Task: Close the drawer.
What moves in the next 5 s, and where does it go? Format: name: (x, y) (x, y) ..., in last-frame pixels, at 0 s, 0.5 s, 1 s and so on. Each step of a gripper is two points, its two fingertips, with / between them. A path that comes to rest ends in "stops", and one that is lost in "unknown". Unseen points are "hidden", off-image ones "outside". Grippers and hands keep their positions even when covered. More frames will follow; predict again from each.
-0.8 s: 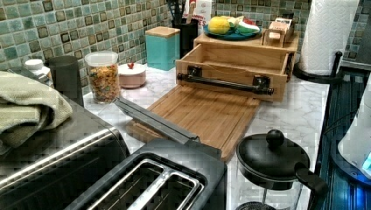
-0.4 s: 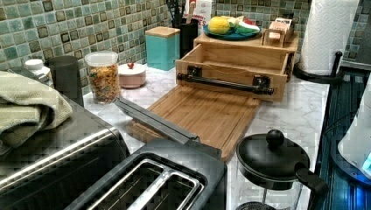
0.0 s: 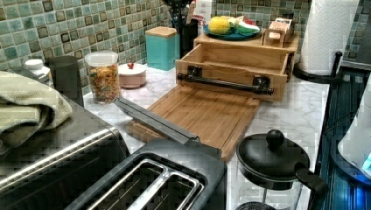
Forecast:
wooden drawer with black handle: (234, 71) (234, 71) (234, 71) (234, 71) (234, 71) (234, 71) (234, 71) (234, 71) (235, 70) (238, 66) (241, 61)
black robot gripper: (178, 27)/(180, 26) (191, 52)/(195, 51) (189, 62)/(193, 61) (193, 73)/(196, 72) (196, 80)/(200, 79) (198, 86)/(201, 85) (202, 92)/(205, 91) (210, 95)/(213, 94) (215, 93)/(218, 92) (218, 89)/(221, 88) (223, 80)/(226, 79)

